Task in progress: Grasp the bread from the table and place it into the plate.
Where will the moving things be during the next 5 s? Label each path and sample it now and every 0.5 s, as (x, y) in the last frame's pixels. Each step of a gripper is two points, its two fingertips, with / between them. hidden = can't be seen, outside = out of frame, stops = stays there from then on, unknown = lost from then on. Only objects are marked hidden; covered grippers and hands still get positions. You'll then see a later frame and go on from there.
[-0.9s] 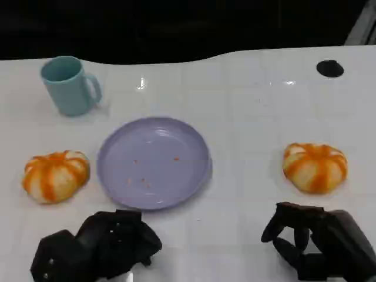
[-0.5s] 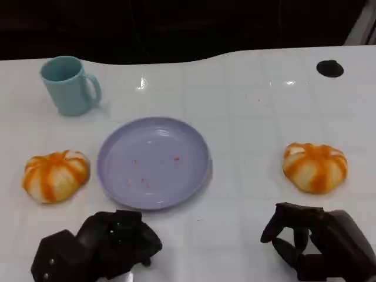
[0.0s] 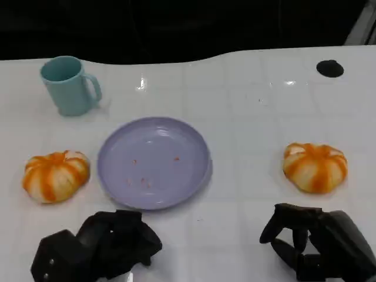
orange-striped bread roll: (316, 168) (316, 168) (316, 168) (316, 168) (316, 168) (316, 168) (316, 168) (314, 166) (300, 162) (280, 159) (256, 155)
right gripper: (272, 240)/(261, 241) (268, 234)/(254, 209) (277, 225)/(262, 171) (294, 204)/(279, 135) (298, 195)/(280, 126) (304, 195)/(284, 133) (311, 193)/(292, 146) (311, 187)/(294, 152) (297, 184)/(281, 152) (277, 183)/(262, 151) (253, 182)/(239, 149)

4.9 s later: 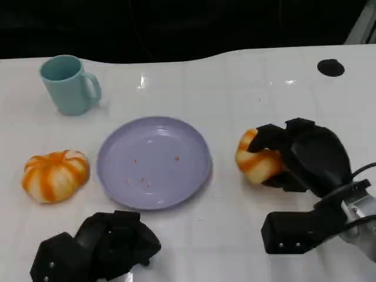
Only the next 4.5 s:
orange-striped bread roll: (266, 156) (229, 154) (193, 152) (164, 159) (158, 175) (157, 178) stops
right gripper: (262, 182)/(248, 150) (228, 181)/(212, 148) (194, 180)/(176, 147) (174, 180)/(152, 136) (168, 180)/(147, 125) (188, 191)/(166, 135) (214, 205)/(191, 151) (245, 212)/(231, 199) (269, 228)/(260, 229) (278, 234)/(270, 233)

